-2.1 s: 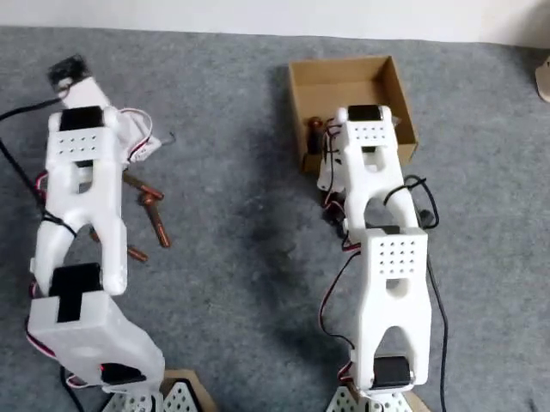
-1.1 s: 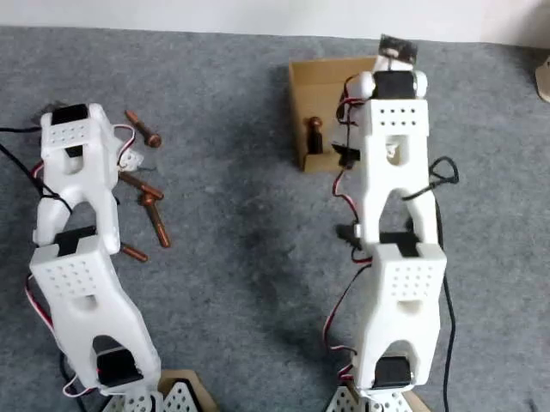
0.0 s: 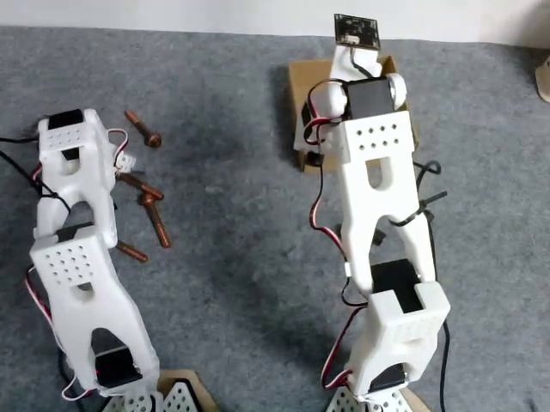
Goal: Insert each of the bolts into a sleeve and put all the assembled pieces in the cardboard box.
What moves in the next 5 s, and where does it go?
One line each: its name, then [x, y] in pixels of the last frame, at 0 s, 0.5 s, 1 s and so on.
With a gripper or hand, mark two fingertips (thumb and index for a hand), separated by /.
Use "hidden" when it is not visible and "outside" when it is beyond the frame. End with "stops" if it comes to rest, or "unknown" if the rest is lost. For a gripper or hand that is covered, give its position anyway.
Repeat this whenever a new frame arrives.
copper bolt: [138, 185] [131, 192] [120, 196] [143, 191] [165, 187] [202, 173] [224, 146] [253, 145] [259, 149] [272, 160] [281, 169]
copper bolt: [155, 219] [144, 233] [137, 243] stops
left gripper: [107, 182]/[129, 167] [103, 184]/[118, 172] [97, 183]/[111, 172] [123, 174]/[137, 165] [148, 166]/[164, 159] [189, 147]/[205, 144] [212, 121]/[228, 118] [243, 118]/[259, 116] [243, 123]/[260, 118] [257, 133]/[274, 129] [263, 143]/[281, 138]
right gripper: [331, 126]/[351, 126] [331, 127]/[351, 127] [316, 133]/[337, 131] [312, 163]/[332, 161] [308, 194]/[327, 190] [296, 200]/[315, 194] [290, 201]/[308, 195] [288, 198]/[306, 192] stops

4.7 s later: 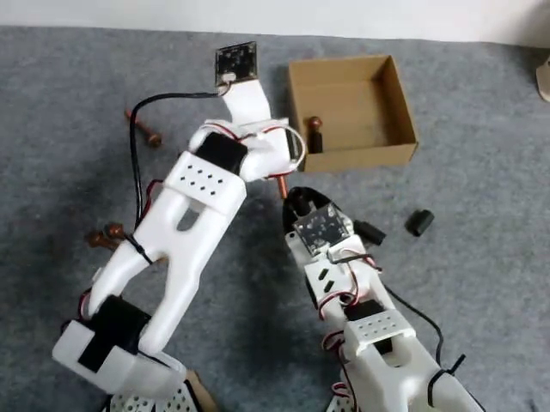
left gripper: [263, 137]/[280, 133] [264, 148]/[281, 141] [264, 148]/[281, 141] [252, 138]/[269, 130] [250, 138]/[267, 129] [252, 140]/[268, 131] [254, 141]/[270, 133] [257, 143]/[273, 134] [265, 145]/[281, 138] [266, 146]/[283, 138] [269, 148]/[286, 142]
right gripper: [289, 195]/[307, 189] [284, 198]/[302, 191] [284, 198]/[302, 191] [284, 198]/[302, 191] [284, 197]/[302, 190] [284, 197]/[302, 190] [284, 199]/[302, 192] [284, 205]/[302, 198] stops

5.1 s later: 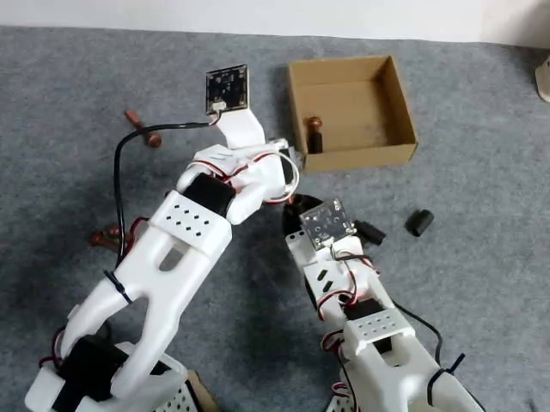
copper bolt: [284, 172] [284, 174] [280, 166] [260, 135] [261, 126] [265, 138] [273, 157] [280, 146] [281, 151] [281, 156] [284, 165]
black sleeve: [299, 209] [299, 209] [298, 209] [282, 211] [281, 197] [284, 194] [288, 192] [290, 199] [290, 194] [290, 190] [291, 190]
left gripper: [270, 148]/[287, 143] [271, 150]/[288, 147] [266, 144]/[284, 142] [244, 117]/[261, 112] [245, 109]/[263, 103] [249, 121]/[267, 117] [257, 140]/[275, 136] [264, 129]/[283, 125] [265, 133]/[284, 130] [266, 138]/[284, 135] [271, 149]/[289, 147]
right gripper: [288, 203]/[306, 197] [288, 203]/[306, 197] [287, 203]/[306, 197] [270, 206]/[289, 199] [269, 192]/[288, 184] [273, 189]/[292, 181] [278, 186]/[297, 179] [279, 193]/[298, 187] [279, 188]/[298, 182] [279, 184]/[298, 177] [281, 184]/[300, 177]

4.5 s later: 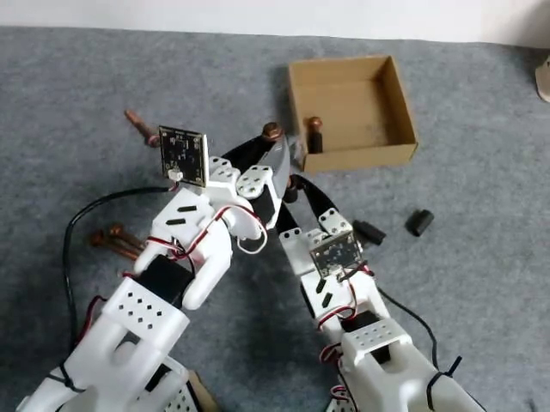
copper bolt: [281, 156] [284, 165] [287, 173] [294, 179] [307, 179] [320, 179] [328, 157] [334, 118] [336, 116] [335, 122] hidden
black sleeve: [290, 190] [291, 190] [293, 190] [299, 190] [310, 188] [321, 186] [328, 163] [334, 124] [336, 122] [335, 128] hidden
left gripper: [266, 138]/[284, 135] [271, 149]/[289, 147] [275, 159]/[293, 159] [268, 169]/[295, 170] [246, 178]/[295, 180] [223, 186]/[294, 191] [209, 191]/[295, 198] stops
right gripper: [279, 184]/[298, 177] [281, 184]/[300, 177] [283, 184]/[302, 178] [289, 183]/[308, 178] [299, 180]/[319, 175] [310, 176]/[330, 173] [317, 152]/[337, 149] [323, 115]/[343, 111] [324, 113]/[345, 109] [325, 118]/[345, 115] [330, 125]/[357, 123]
human hand: outside outside outside outside outside outside outside outside outside [443, 407]/[452, 391] [472, 402]/[466, 380]

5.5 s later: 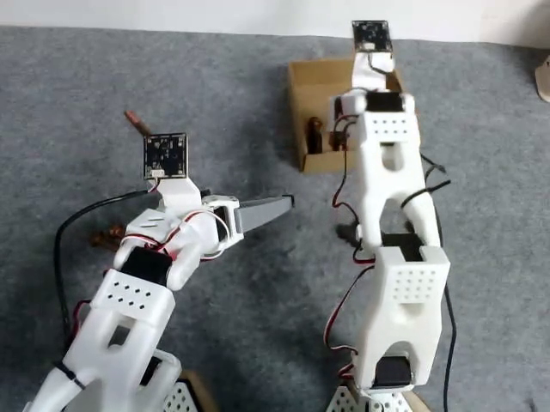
left gripper: [208, 192]/[293, 199] [208, 192]/[293, 199] [208, 192]/[294, 199] [207, 195]/[293, 201] [207, 196]/[293, 203] [207, 196]/[293, 203] [207, 196]/[293, 203] [207, 196]/[293, 203] [201, 198]/[287, 202] [172, 208]/[255, 197] [145, 209]/[228, 181]
right gripper: [343, 110]/[370, 109] [381, 128]/[409, 136] [415, 167]/[443, 178] [417, 198]/[447, 211] [414, 211]/[443, 225] [413, 213]/[439, 227] [411, 214]/[430, 226] [421, 199]/[438, 209] [423, 181]/[441, 190] [386, 174]/[405, 180] [353, 173]/[373, 177]

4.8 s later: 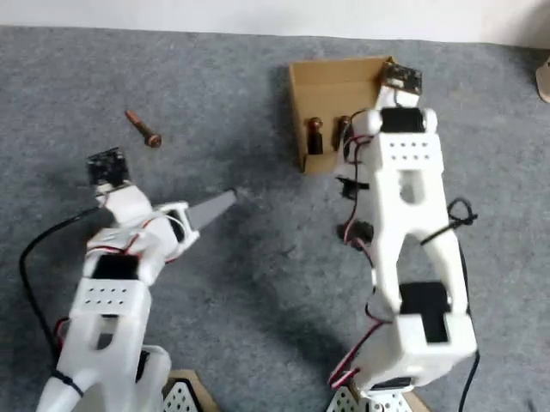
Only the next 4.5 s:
copper bolt: hidden [136, 242] [136, 242] [136, 242] [136, 242] [136, 242] [136, 242] [128, 240] [116, 236] [106, 233]
copper bolt: hidden [118, 247] [118, 247] [118, 247] [118, 247] [118, 247] [118, 247] [110, 241] [98, 231] [88, 222]
left gripper: [155, 215]/[235, 194] [134, 205]/[219, 169] [126, 209]/[206, 170] [101, 219]/[162, 164] [91, 231]/[149, 175] [88, 239]/[145, 184] [89, 243]/[147, 194] [84, 235]/[133, 199] [77, 219]/[108, 198] [71, 207]/[88, 197]
right gripper: [363, 169]/[383, 174] [340, 180]/[359, 184] [328, 195]/[346, 200] [326, 199]/[345, 203] stops

